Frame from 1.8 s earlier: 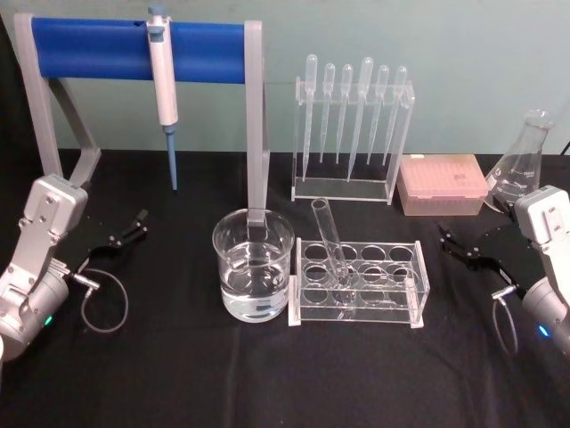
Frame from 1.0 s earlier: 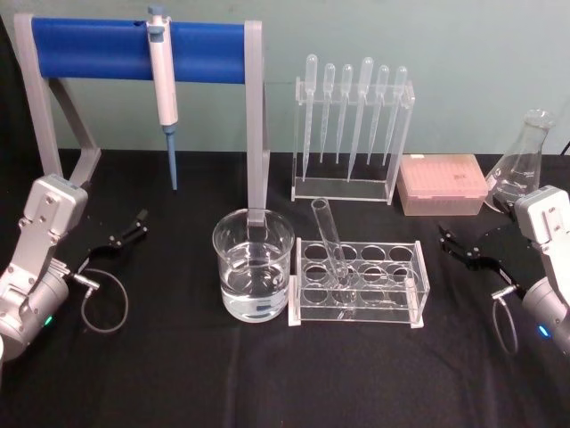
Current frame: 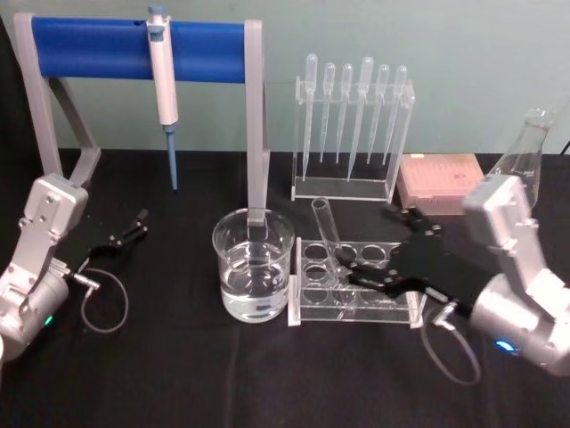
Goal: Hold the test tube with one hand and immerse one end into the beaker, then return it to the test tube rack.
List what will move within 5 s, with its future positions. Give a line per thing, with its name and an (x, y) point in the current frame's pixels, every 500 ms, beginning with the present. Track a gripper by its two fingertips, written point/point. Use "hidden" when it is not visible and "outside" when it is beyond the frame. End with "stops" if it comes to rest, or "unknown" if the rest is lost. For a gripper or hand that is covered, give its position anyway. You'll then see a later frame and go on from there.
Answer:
glass test tube: (335, 258) (335, 258) (335, 258) (340, 241) (347, 223) (355, 206) (361, 193) stops
robot's right gripper: (341, 259)/(382, 214) (306, 262)/(343, 214) (307, 250)/(333, 217) (316, 232)/(326, 221) (337, 191)/(348, 181) (349, 169)/(361, 159) stops

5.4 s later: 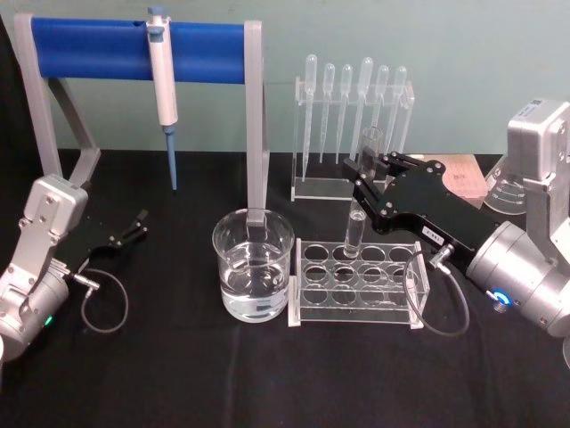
glass test tube: (361, 193) (361, 193) (360, 193) (350, 193) (311, 198) (272, 203) (257, 213) (257, 225) (257, 233) stops
robot's right gripper: (348, 170)/(360, 160) (348, 170)/(360, 160) (348, 170)/(360, 160) (337, 161)/(349, 152) (260, 125)/(273, 114) (240, 167)/(251, 157) (242, 207)/(252, 197) (242, 213)/(253, 204) stops

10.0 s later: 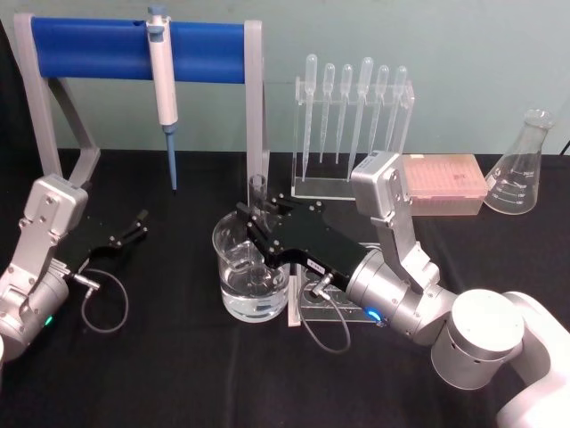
glass test tube: (257, 233) (257, 233) (257, 233) (257, 233) (257, 233) (257, 233) (257, 233) (257, 233) (257, 233) (258, 222) (282, 173)
robot's right gripper: (242, 213)/(253, 203) (242, 213)/(253, 203) (242, 213)/(253, 203) (242, 213)/(253, 203) (242, 213)/(253, 203) (242, 213)/(253, 203) (242, 213)/(253, 203) (242, 213)/(253, 203) (242, 213)/(253, 203) (241, 209)/(252, 199) (256, 138)/(268, 127)

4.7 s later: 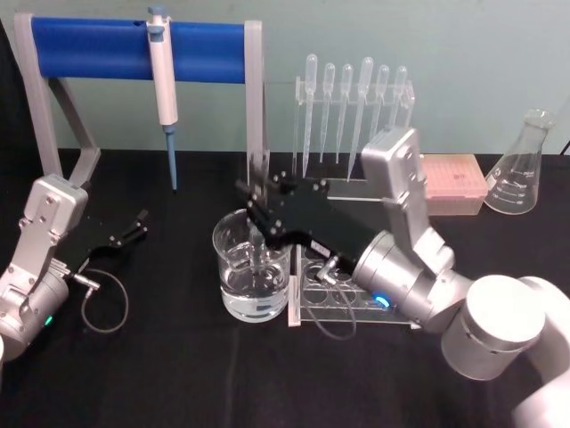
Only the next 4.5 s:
glass test tube: (258, 211) (298, 148) (337, 188) (367, 218) (357, 214) (347, 226) (340, 244) (338, 250) stops
robot's right gripper: (242, 190)/(253, 180) (286, 125)/(300, 114) (354, 190)/(368, 181) (354, 195)/(367, 186) (344, 189)/(357, 181) (332, 201)/(344, 193) (320, 222)/(331, 214) (310, 239)/(335, 218) (368, 278)/(422, 246) (469, 252)/(529, 238)

